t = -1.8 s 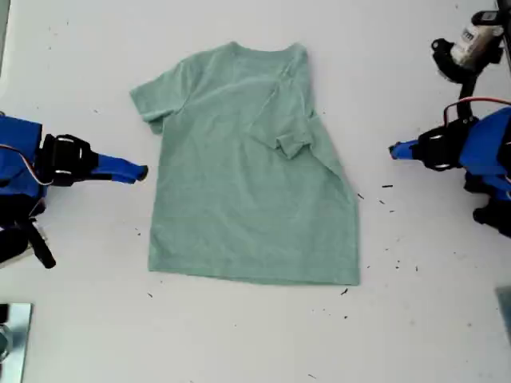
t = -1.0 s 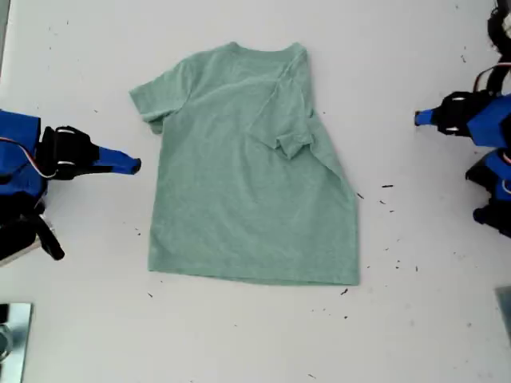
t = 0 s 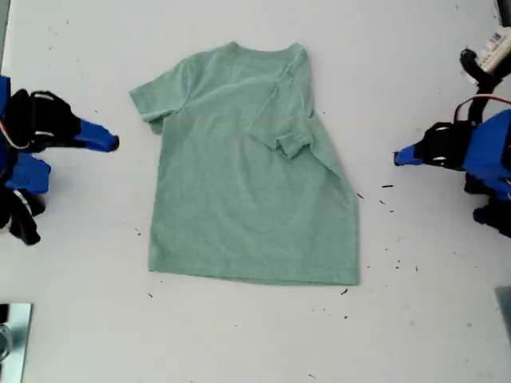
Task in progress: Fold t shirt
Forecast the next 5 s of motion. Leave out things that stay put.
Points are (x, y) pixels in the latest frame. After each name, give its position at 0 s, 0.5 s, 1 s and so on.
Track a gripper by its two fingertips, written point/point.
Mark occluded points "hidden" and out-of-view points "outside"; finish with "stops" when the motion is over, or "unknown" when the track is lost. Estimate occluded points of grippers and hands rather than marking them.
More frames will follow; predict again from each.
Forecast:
green t-shirt: (246, 170) (246, 170) (246, 170) (245, 169) (243, 167) (244, 169) (254, 179) (256, 182) (256, 182) (256, 182) (260, 184)
robot's left gripper: (117, 143)/(117, 143) (126, 85)/(159, 88) (125, 91)/(146, 90) (133, 98)/(161, 97) (162, 96)/(163, 96) (194, 75)/(195, 75) (273, 137)/(282, 142) (189, 96)/(190, 96) (141, 170)/(141, 170) stops
robot's right gripper: (403, 160)/(402, 159) (411, 158)/(400, 158) (413, 158)/(402, 158) (417, 159)/(410, 159) (416, 160)/(413, 160) (415, 160)/(412, 160) (413, 162)/(410, 162) (411, 165)/(408, 165) (416, 171)/(413, 171) (383, 210)/(353, 217) (364, 246)/(336, 250)

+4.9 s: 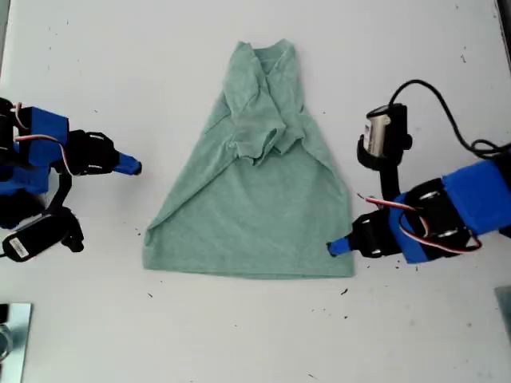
green t-shirt: (256, 182) (271, 188) (281, 192) (269, 188) (265, 191) (267, 191) (267, 191) (267, 191) (266, 191) (263, 191) (261, 190)
robot's left gripper: (142, 167)/(143, 167) (143, 168)/(143, 168) (143, 168)/(143, 168) (143, 167)/(144, 167) (144, 167)/(144, 167) (144, 166)/(145, 166) (139, 193)/(139, 193) (160, 250)/(174, 257) (166, 253)/(183, 259) (177, 257)/(204, 267) (168, 263)/(168, 263)
robot's right gripper: (367, 239)/(338, 244) (368, 249)/(364, 249) (386, 227)/(385, 227) (299, 244)/(298, 244) (312, 259)/(283, 274) (409, 184)/(403, 185) (421, 176)/(418, 176) (417, 173)/(414, 173) (416, 173)/(412, 174) (414, 176)/(411, 176) (415, 177)/(411, 178)

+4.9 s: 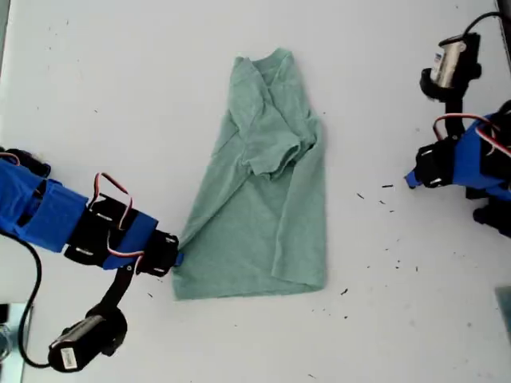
green t-shirt: (261, 191) (261, 188) (262, 184) (262, 182) (262, 182) (262, 182) (262, 182) (262, 182) (263, 181) (263, 163) (269, 139)
robot's left gripper: (179, 268)/(179, 268) (195, 251)/(195, 251) (252, 263)/(274, 277) (179, 198)/(187, 200) (126, 206)/(126, 206) (174, 260)/(203, 275) (190, 288)/(218, 307) (216, 277)/(240, 292) (220, 279)/(221, 281) (232, 286)/(233, 287) (251, 130)/(252, 131)
robot's right gripper: (414, 177)/(411, 177) (414, 177)/(411, 178) (414, 178)/(411, 179) (414, 179)/(411, 179) (417, 181)/(414, 182) (339, 216)/(304, 229) (318, 256)/(285, 271) (309, 259)/(282, 271) (296, 271)/(294, 272) (282, 248)/(280, 250) (287, 121)/(282, 123)

